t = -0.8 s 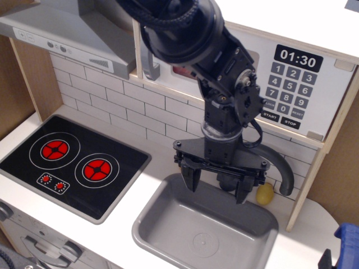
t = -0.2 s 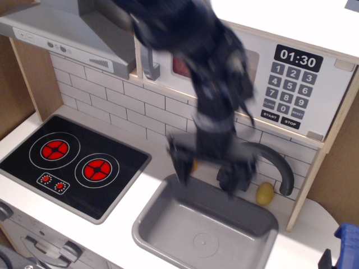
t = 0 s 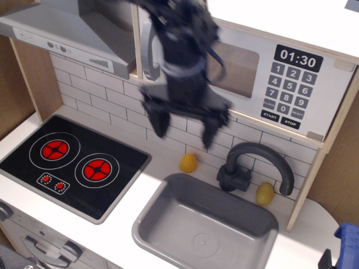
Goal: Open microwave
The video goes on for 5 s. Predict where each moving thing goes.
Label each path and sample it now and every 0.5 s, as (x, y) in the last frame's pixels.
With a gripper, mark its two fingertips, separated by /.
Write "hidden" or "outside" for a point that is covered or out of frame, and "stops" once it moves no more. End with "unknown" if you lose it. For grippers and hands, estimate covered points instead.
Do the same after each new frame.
white microwave door: (239, 73) (239, 73) (239, 73) (239, 73) (239, 73) (238, 75) (235, 81) (230, 88) (225, 94) (223, 99) (222, 114)
black two-finger gripper: (160, 137)/(208, 147) (126, 78)/(170, 87) (129, 75)/(170, 82) (132, 71)/(170, 78) (134, 70)/(162, 75) (131, 73)/(150, 76) (121, 84)/(138, 88) (86, 97)/(113, 101) (38, 106)/(78, 110) (26, 106)/(72, 107) (72, 118)/(120, 123)

